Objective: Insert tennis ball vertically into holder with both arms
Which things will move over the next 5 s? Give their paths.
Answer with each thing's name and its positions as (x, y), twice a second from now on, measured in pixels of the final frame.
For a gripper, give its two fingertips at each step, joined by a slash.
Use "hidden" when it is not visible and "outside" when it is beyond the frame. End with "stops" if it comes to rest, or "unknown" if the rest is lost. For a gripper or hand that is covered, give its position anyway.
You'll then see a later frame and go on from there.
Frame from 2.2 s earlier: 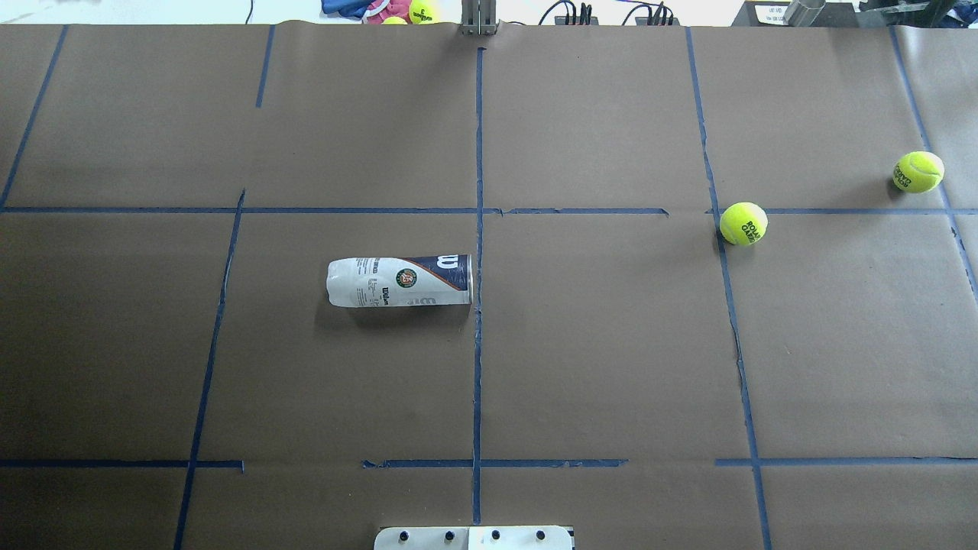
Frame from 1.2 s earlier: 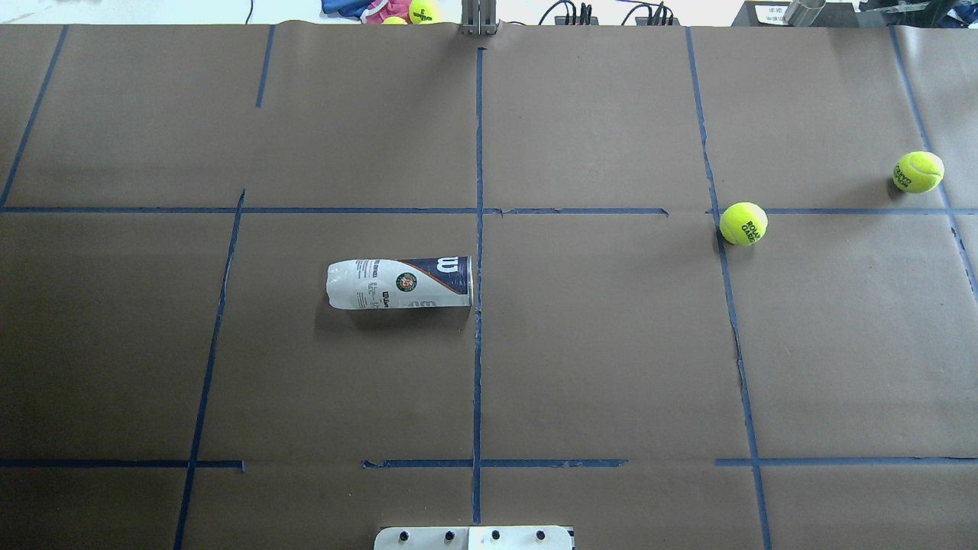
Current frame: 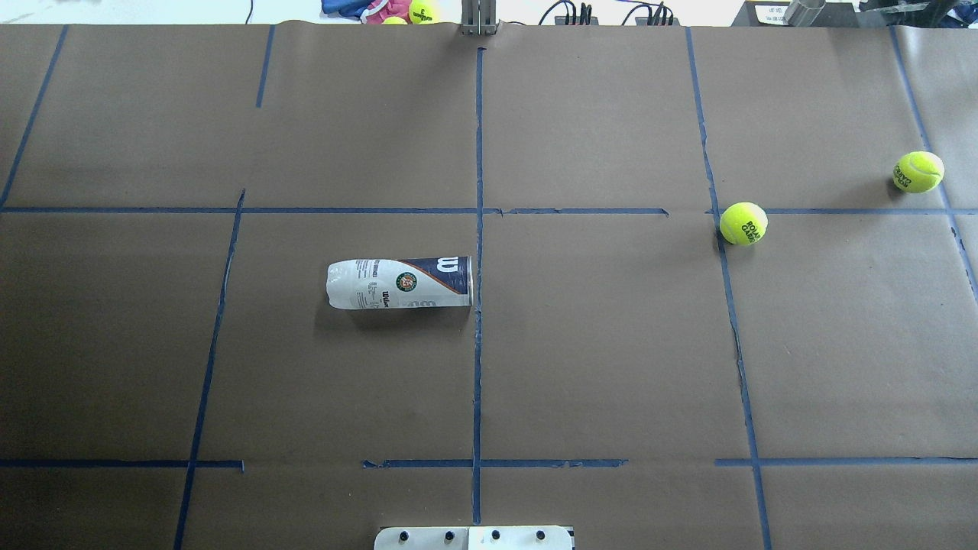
robot's left gripper: outside outside outside outside outside/(9, 183) (150, 152)/(183, 194) (313, 204)/(336, 257) (415, 219)/(435, 274) (443, 227)/(454, 285) (443, 253)/(448, 310) (447, 250)/(451, 307)

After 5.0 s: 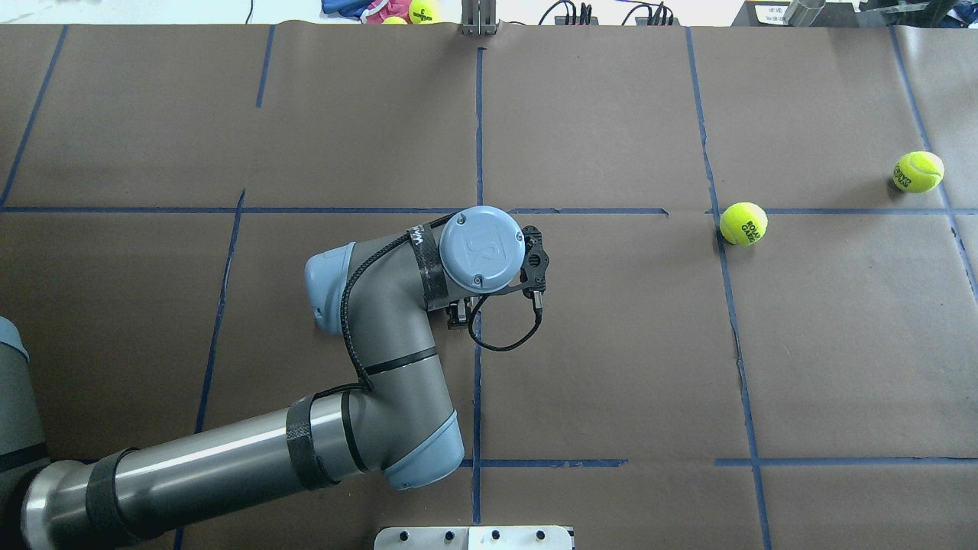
white tennis ball can: hidden hidden hidden hidden hidden (499, 207) (506, 174) (497, 195) (488, 215) (484, 223) (479, 232)
robot's left gripper: (446, 251)/(450, 308) (447, 249)/(450, 305) (445, 252)/(448, 305) (449, 251)/(452, 292) (484, 220)/(491, 260) (526, 147)/(555, 185) (499, 133)/(538, 162) (489, 165)/(528, 190) (475, 178)/(514, 203) (467, 192)/(506, 218) (465, 195)/(506, 223)
robot's right gripper: outside outside outside outside outside outside (925, 177)/(965, 159) (825, 148)/(871, 136) (776, 146)/(826, 132) (761, 155)/(811, 141) (752, 166)/(802, 151)

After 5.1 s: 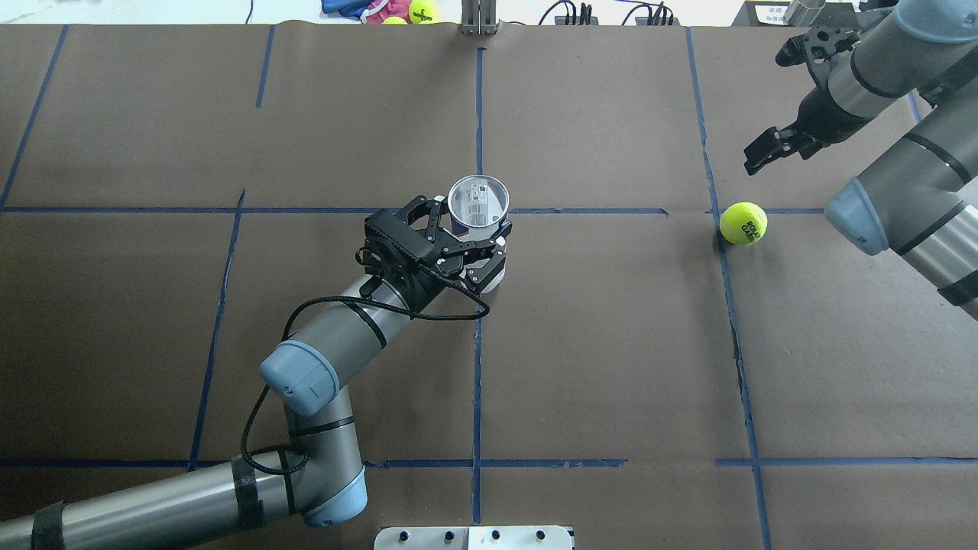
yellow tennis ball: (743, 223) (743, 223) (743, 223) (744, 224) (740, 209) (670, 178) (598, 156) (555, 179) (511, 203) (488, 236) hidden
robot's right gripper: (749, 170)/(798, 155) (736, 187)/(785, 172) (724, 211)/(771, 196) (718, 235)/(761, 219) (717, 227)/(750, 215) (659, 180)/(698, 172) (550, 157)/(595, 160) (479, 169)/(526, 175) (462, 188)/(516, 193) (457, 191)/(525, 196) (565, 150)/(627, 152)

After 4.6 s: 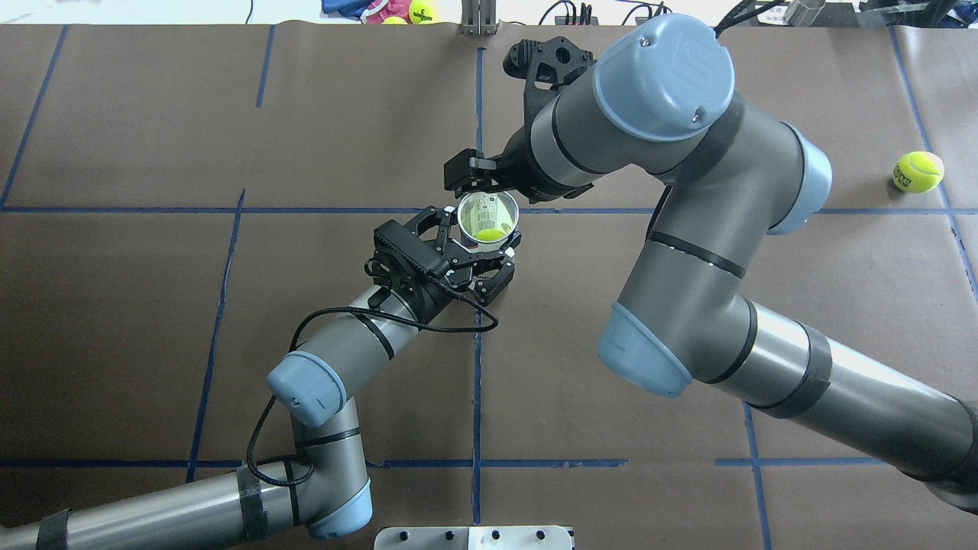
yellow tennis ball: (918, 171) (918, 171) hidden hidden hidden (918, 171) (918, 171) (918, 171) (918, 171) (910, 144) (882, 141)
robot's right gripper: (464, 188)/(531, 193) (610, 140)/(670, 139) (773, 109)/(831, 106) (885, 121)/(944, 117) (914, 157)/(970, 149) (908, 172)/(962, 161) (895, 182)/(949, 169) (889, 187)/(942, 172) (890, 186)/(938, 170) (884, 154)/(921, 142) (857, 149)/(894, 139)

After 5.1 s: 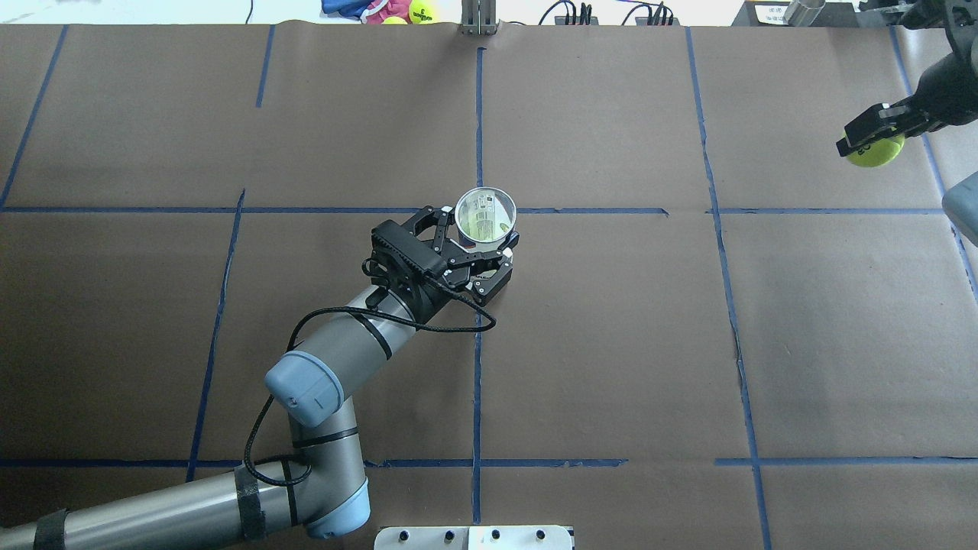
yellow tennis ball: (874, 142) (664, 185) (545, 217) (499, 218) (494, 205) (492, 201) (490, 213) (488, 243) stops
robot's left gripper: (471, 206)/(514, 236) (471, 206)/(514, 236) (470, 206)/(513, 236) (469, 206)/(512, 236) (469, 206)/(512, 236) (470, 207)/(513, 237) (469, 208)/(512, 238) (469, 207)/(513, 238) (469, 203)/(517, 237) (472, 190)/(526, 227) (465, 147)/(524, 185)
robot's right gripper: (831, 153)/(869, 146) (618, 184)/(662, 191) (501, 221)/(549, 231) (469, 215)/(517, 225) (463, 198)/(511, 209) (463, 196)/(510, 207) (458, 194)/(515, 207) (452, 191)/(520, 207) (464, 175)/(533, 191) (540, 119)/(607, 141) (669, 90)/(731, 106)

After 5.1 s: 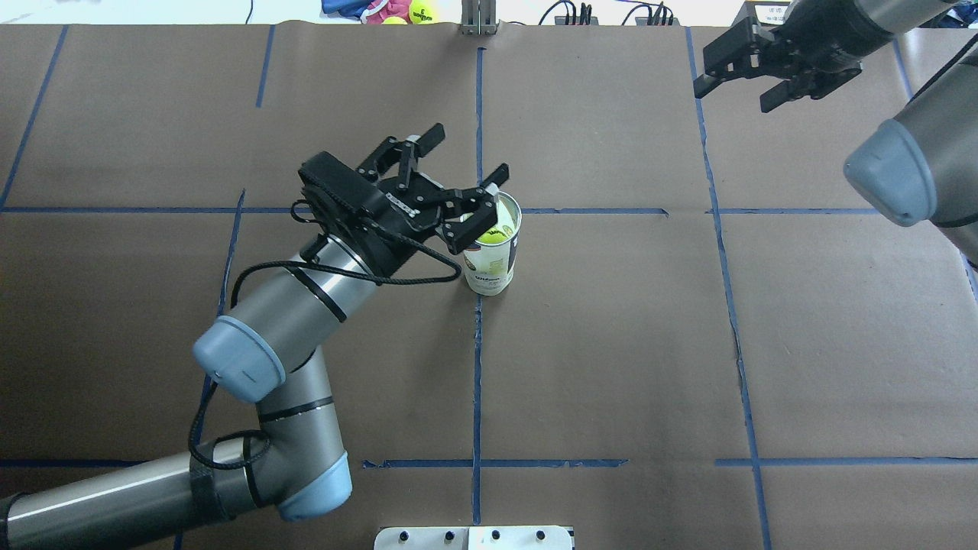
robot's left gripper: (444, 132)/(503, 168) (344, 104)/(398, 134) (217, 104)/(268, 128) (52, 84)/(107, 96) outside outside outside outside outside outside outside
robot's right gripper: (695, 93)/(756, 106) (771, 88)/(830, 91) (864, 64)/(923, 64) (957, 83)/outside outside outside outside outside outside stops

